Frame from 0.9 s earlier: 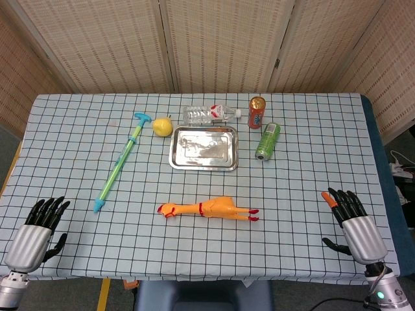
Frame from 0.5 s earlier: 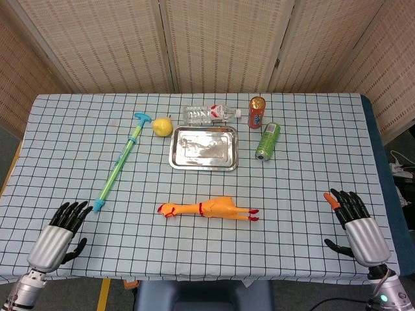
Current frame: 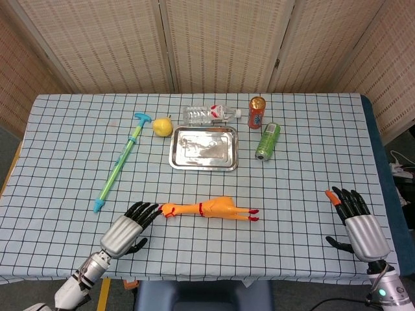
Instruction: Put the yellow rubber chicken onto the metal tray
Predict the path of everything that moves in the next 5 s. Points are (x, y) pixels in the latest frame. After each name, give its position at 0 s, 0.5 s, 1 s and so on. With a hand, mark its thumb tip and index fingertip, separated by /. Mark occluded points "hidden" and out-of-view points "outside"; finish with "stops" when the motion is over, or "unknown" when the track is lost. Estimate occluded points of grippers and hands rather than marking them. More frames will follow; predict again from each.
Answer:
yellow rubber chicken: (211, 209) (211, 209) (211, 209) (215, 209) (216, 214) (218, 215) (217, 216) (219, 220) (219, 221) (218, 220) (218, 225)
left robot hand: (147, 239)/(161, 211) (176, 224)/(191, 199) (183, 218)/(194, 201) (187, 209)/(193, 200) (185, 213)/(193, 203) (185, 215)/(193, 206) (185, 216)/(192, 207) (184, 218)/(191, 208) (181, 217)/(188, 207) (180, 216)/(186, 206) (175, 218)/(181, 208)
right robot hand: (326, 237)/(326, 191) (330, 235)/(330, 188) (333, 234)/(334, 187) (333, 235)/(333, 189) (307, 240)/(302, 191) (254, 241)/(241, 192) (223, 231)/(213, 203) (224, 232)/(212, 207) (230, 240)/(212, 197) (227, 236)/(212, 204) (227, 240)/(212, 213)

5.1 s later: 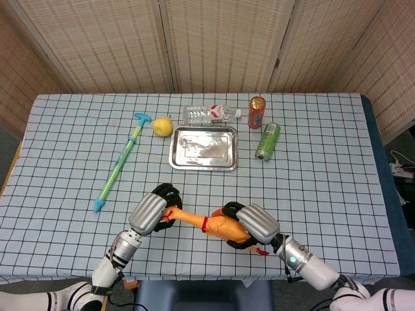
yellow rubber chicken: (218, 226) (208, 216) (213, 179) (212, 154) (210, 149) (211, 151) (208, 155) (208, 157) stops
left robot hand: (174, 219)/(180, 208) (167, 212)/(173, 200) (175, 177)/(179, 166) (178, 156)/(180, 145) (177, 153)/(179, 126) (178, 157)/(181, 127) (174, 167)/(179, 139) (175, 176)/(182, 148) (159, 189)/(166, 155) (106, 219)/(111, 182) (80, 242)/(83, 205)
right robot hand: (228, 242)/(212, 215) (246, 240)/(231, 191) (287, 232)/(279, 182) (299, 224)/(294, 175) (302, 227)/(297, 177) (305, 230)/(300, 180) (304, 236)/(299, 185) (303, 239)/(297, 189) (296, 243)/(288, 196) (295, 248)/(287, 204) (303, 247)/(298, 203)

